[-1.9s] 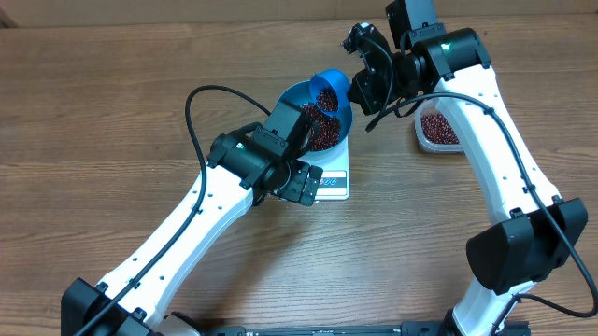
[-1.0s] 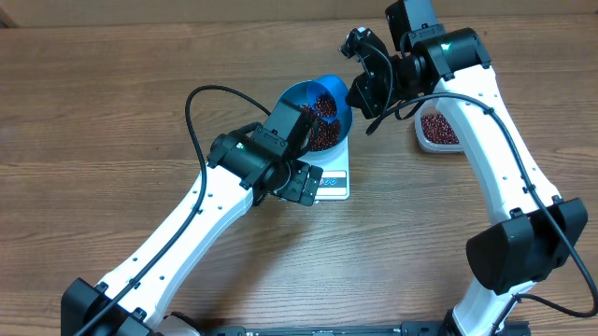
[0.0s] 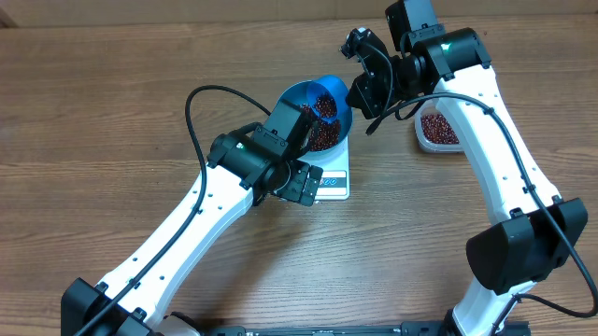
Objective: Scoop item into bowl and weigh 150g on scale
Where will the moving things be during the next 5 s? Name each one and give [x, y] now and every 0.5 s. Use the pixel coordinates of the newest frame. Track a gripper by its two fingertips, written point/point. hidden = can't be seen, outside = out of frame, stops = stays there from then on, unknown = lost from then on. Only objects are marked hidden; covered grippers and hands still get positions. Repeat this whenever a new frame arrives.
blue plastic scoop: [336, 97] [347, 94] [380, 87] [438, 83] [483, 90] [495, 97] [492, 103] [492, 105] [482, 107] [460, 126] [433, 154]
robot's right gripper: [352, 101]/[352, 101] [354, 101]/[354, 101] [397, 87]/[397, 87] [471, 95]/[471, 95] [507, 101]/[507, 101] [493, 102]/[493, 102] [491, 106]/[491, 106] [494, 106]/[494, 106] [486, 109]/[486, 109] [453, 116]/[454, 116] [456, 145]/[456, 145]

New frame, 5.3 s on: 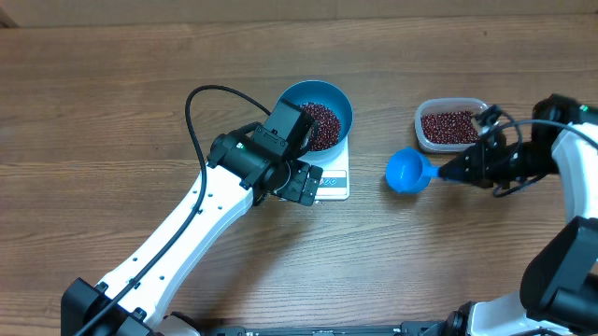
blue plastic scoop: [417, 172] [412, 180] [424, 130] [461, 123] [472, 126] [471, 128] [464, 133] stops
robot's right gripper: [440, 175]/[440, 175] [434, 183]/[434, 183] [443, 136]/[443, 136] [492, 138]/[492, 138] [486, 126]/[493, 141] [483, 126]/[489, 146] [469, 132]/[476, 165] [478, 155]/[499, 194] [462, 136]/[507, 148] [397, 212]/[438, 196] [389, 219]/[427, 207]

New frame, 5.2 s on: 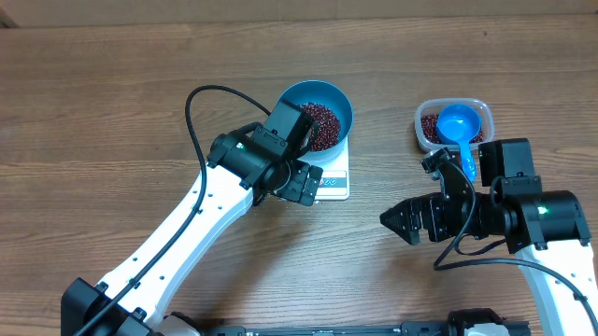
robot's left gripper: [264, 172]/[310, 186] [264, 172]/[310, 186] [263, 172]/[310, 186] [264, 172]/[310, 186] [264, 172]/[310, 186] [264, 172]/[310, 186] [264, 172]/[310, 186] [264, 172]/[310, 186] [264, 172]/[310, 186] [262, 171]/[309, 185] [190, 175]/[248, 184]
robot's right gripper: [385, 220]/[420, 208] [389, 218]/[427, 203] [403, 201]/[445, 166] [400, 207]/[444, 174] [401, 211]/[448, 182] [402, 208]/[449, 182] stops

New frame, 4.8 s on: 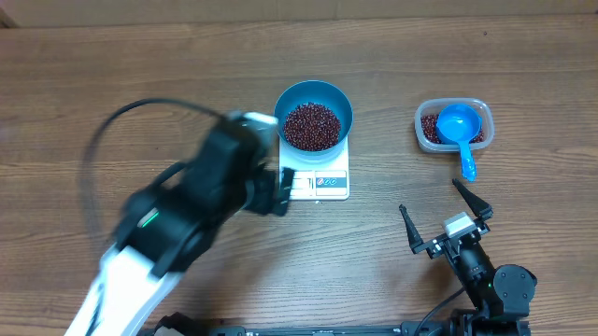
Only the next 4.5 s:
robot's left gripper: [234, 161]/[288, 175] [159, 203]/[215, 204] [167, 206]/[211, 200] [163, 188]/[204, 186] [171, 200]/[209, 193] stops

